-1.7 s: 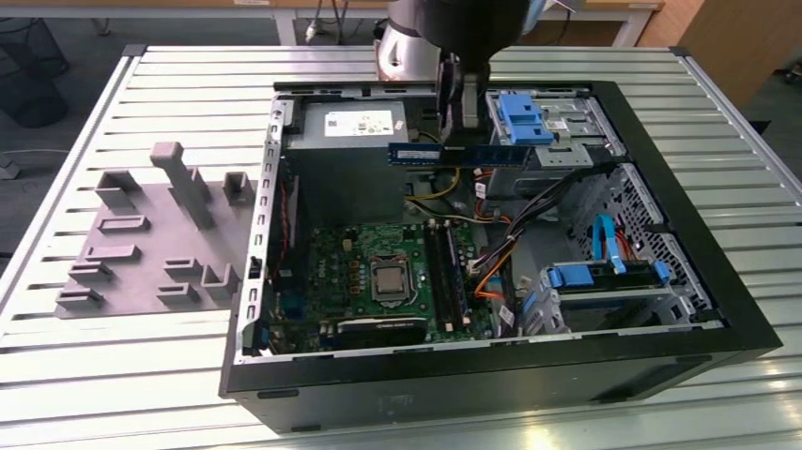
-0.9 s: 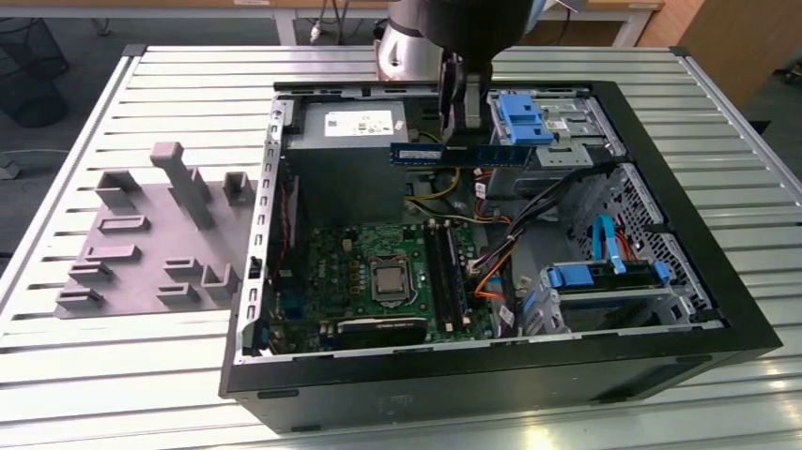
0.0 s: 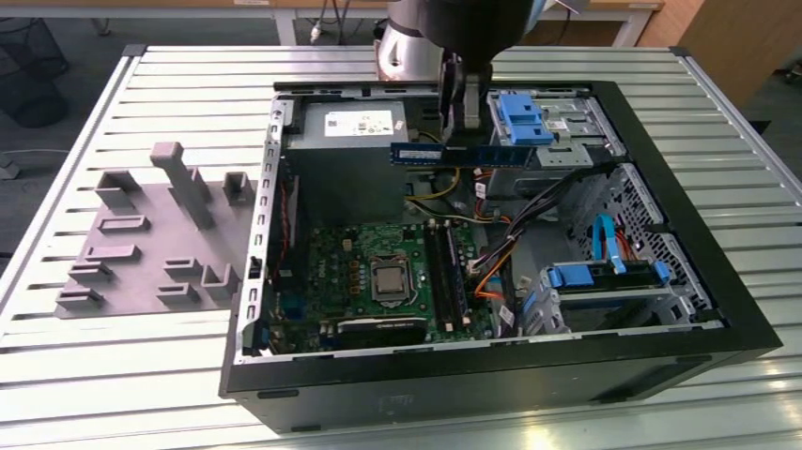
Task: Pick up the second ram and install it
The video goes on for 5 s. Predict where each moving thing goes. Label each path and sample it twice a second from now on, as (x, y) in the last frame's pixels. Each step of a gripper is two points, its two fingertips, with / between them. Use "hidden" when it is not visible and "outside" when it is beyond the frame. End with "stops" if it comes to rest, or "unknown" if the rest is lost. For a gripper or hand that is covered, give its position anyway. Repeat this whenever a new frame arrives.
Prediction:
blue RAM stick: (460, 155) (460, 157) (460, 158) (460, 161) (460, 163) (460, 165) (460, 167) (459, 169) (459, 172) stops

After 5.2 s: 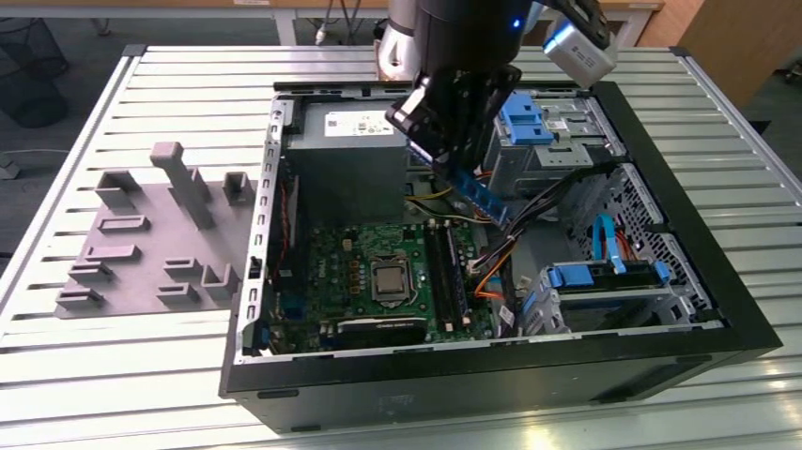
blue RAM stick: (456, 179) (455, 180) (455, 182) (454, 184) (452, 185) (451, 187) (450, 189) (449, 190) (449, 193) (451, 198) (453, 202)
gripper: (447, 183)/(444, 185) (447, 184)/(443, 186) (446, 185)/(442, 187) (445, 186)/(441, 188) (445, 188)/(440, 189) (444, 189)/(440, 190) (444, 190)/(439, 191) (443, 192)/(439, 193) (445, 194)/(441, 194) (447, 197)/(442, 197) (450, 201)/(445, 202)

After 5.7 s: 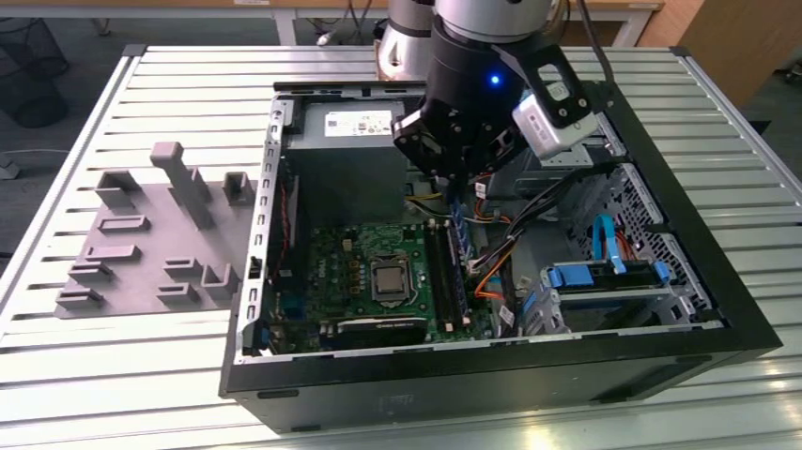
blue RAM stick: (456, 209) (457, 215) (456, 221) (454, 227) (452, 233) (451, 236) (450, 239) (449, 242) (449, 244) stops
gripper: (456, 208)/(452, 209) (457, 214)/(453, 214) (456, 219)/(452, 219) (455, 224)/(452, 224) (454, 229)/(450, 229) (453, 232)/(449, 232) (451, 236)/(447, 236) (450, 240)/(446, 240) (450, 241)/(446, 241) stops

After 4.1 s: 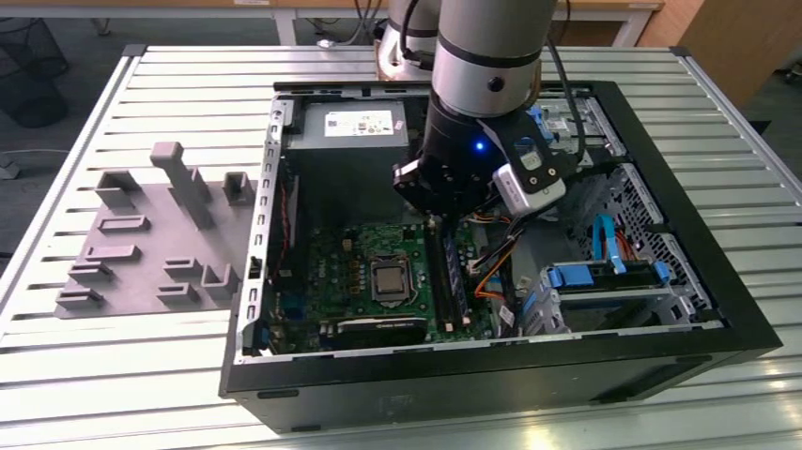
blue RAM stick: (449, 245) (448, 248) (447, 251) (447, 254) (447, 257) (446, 260) stops
gripper: (450, 241)/(446, 241) (450, 243)/(446, 243) (449, 248)/(445, 248) (449, 253)/(445, 253) (448, 256)/(445, 257) (448, 258)/(444, 258) (447, 261)/(444, 261) stops

